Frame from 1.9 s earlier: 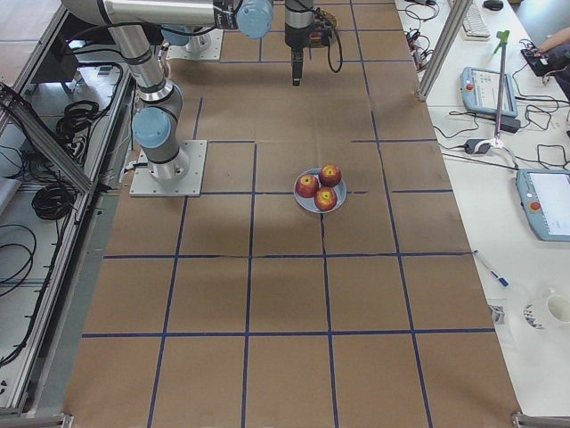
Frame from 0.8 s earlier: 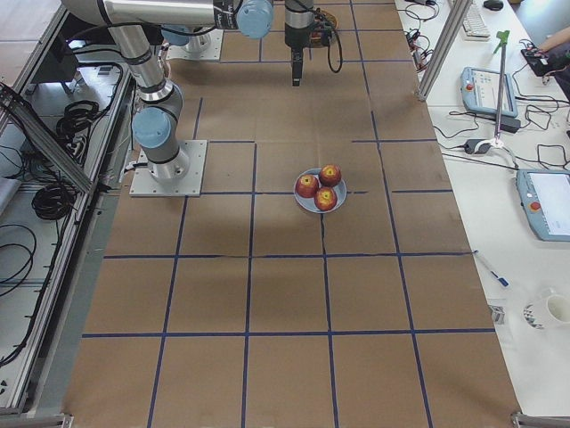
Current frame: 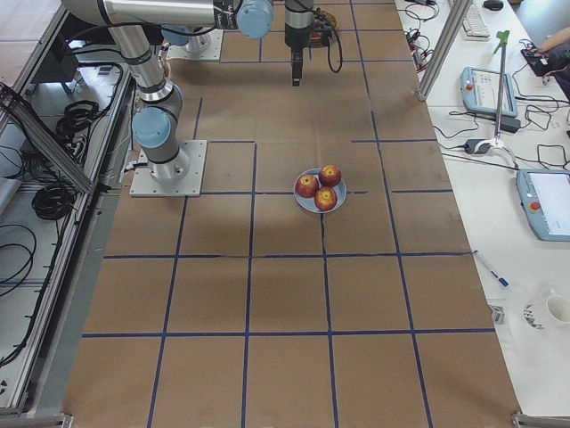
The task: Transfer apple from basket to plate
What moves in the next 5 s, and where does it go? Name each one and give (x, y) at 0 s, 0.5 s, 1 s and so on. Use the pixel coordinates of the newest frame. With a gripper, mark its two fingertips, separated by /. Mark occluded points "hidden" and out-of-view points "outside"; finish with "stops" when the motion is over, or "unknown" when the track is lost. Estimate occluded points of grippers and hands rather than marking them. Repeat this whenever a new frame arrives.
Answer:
robot's left gripper: outside outside outside outside outside outside outside/(298, 1) (312, 14)/(302, 21) (318, 17)/(309, 24) (319, 22)/(310, 29) (317, 26)/(308, 33)

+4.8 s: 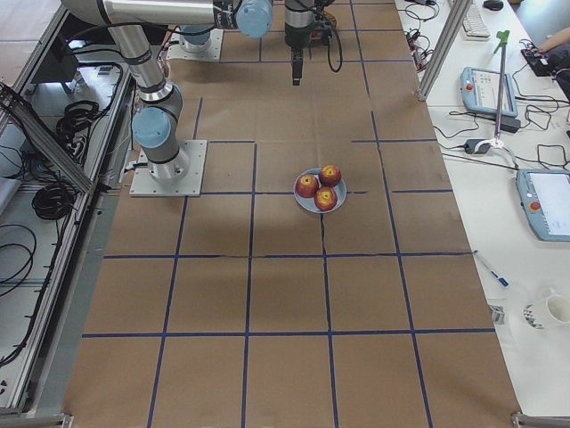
red-yellow apple: hidden hidden hidden hidden (318, 68) (319, 80) (319, 83) (318, 87) stops
robot's left gripper: (318, 25)/(308, 32) (316, 29)/(307, 34) (317, 27)/(311, 32) (321, 37)/(317, 43) (321, 67)/(317, 74) (320, 82)/(316, 89) (319, 85)/(315, 93) (320, 84)/(315, 93) (324, 75)/(317, 87) (329, 19)/(324, 31) outside
robot's right gripper: (296, 68)/(296, 85) (296, 68)/(296, 85) (296, 68)/(296, 85) (296, 68)/(296, 85) (296, 68)/(296, 85) (296, 68)/(296, 85) (296, 68)/(296, 85) (296, 68)/(296, 85) (296, 68)/(296, 85) (299, 69)/(298, 86) (310, 64)/(310, 80)

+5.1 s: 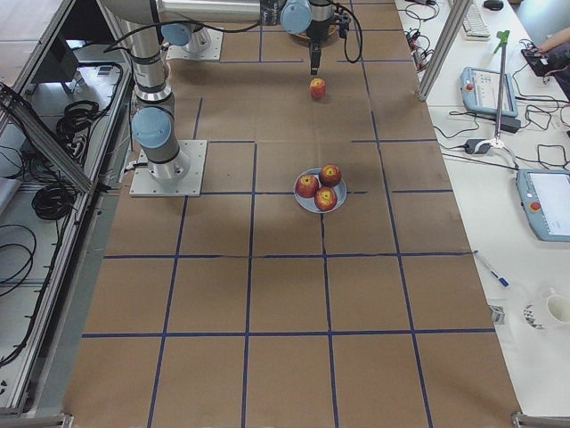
red-yellow apple: (318, 88) (318, 88) (318, 88) (320, 85) (322, 81) (324, 77) (326, 99) (326, 131) (327, 157) (328, 170) (326, 173)
robot's right gripper: (314, 60)/(313, 76) (322, 57)/(321, 71) (325, 68)/(323, 82) (319, 79)/(318, 93) (318, 87)/(318, 100) (324, 82)/(324, 91) (332, 79)/(333, 89) (332, 122)/(335, 134) (324, 159)/(327, 172) (325, 169)/(329, 182) (326, 173)/(329, 186)

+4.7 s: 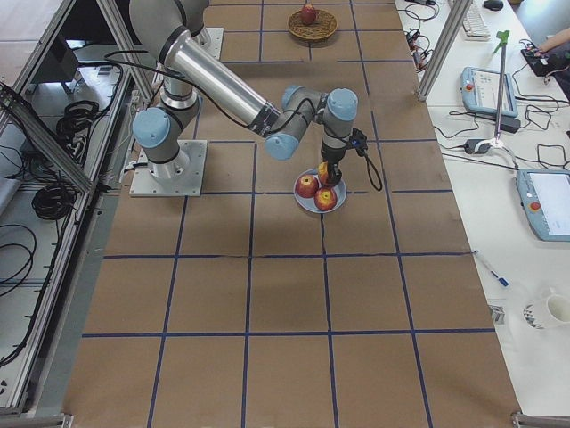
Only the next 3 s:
robot's right gripper: (326, 172)/(330, 184) (325, 172)/(329, 187) (321, 167)/(326, 187) (319, 144)/(324, 165) (307, 96)/(309, 115) (294, 69)/(294, 87) (293, 67)/(292, 85)

